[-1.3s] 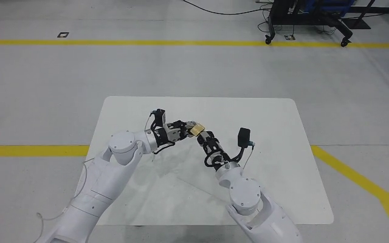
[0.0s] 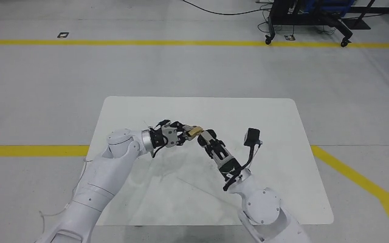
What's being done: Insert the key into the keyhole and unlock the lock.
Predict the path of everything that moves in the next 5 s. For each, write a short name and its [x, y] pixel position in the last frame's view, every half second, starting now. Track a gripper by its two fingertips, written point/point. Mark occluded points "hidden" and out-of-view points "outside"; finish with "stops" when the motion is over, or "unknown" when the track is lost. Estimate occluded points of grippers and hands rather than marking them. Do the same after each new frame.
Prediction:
brass padlock: [194, 131] [192, 129] [192, 128] [192, 128] [192, 128] [193, 129] [196, 127] [197, 125] [194, 127] [194, 141] [195, 154]
small metal key: [199, 135] [197, 134] [196, 134] [196, 134] [197, 135] [198, 135] [202, 133] [204, 130] [200, 134] [198, 148] [196, 163]
robot's left gripper: [197, 127]/[197, 127] [197, 125]/[197, 125] [196, 120]/[196, 120] [197, 123]/[197, 123] [198, 123]/[197, 123] [198, 124]/[198, 124] [199, 123]/[199, 123] [197, 121]/[197, 121] [193, 117]/[193, 117] [202, 146]/[203, 146] [198, 158]/[199, 158]
robot's right gripper: [202, 130]/[202, 131] [203, 129]/[203, 129] [194, 136]/[192, 143] [197, 134]/[195, 141] [196, 133]/[193, 140] [198, 133]/[198, 133] [201, 132]/[201, 132] [205, 129]/[204, 130] [226, 117]/[206, 140] [263, 112]/[228, 141] [263, 112]/[228, 141]

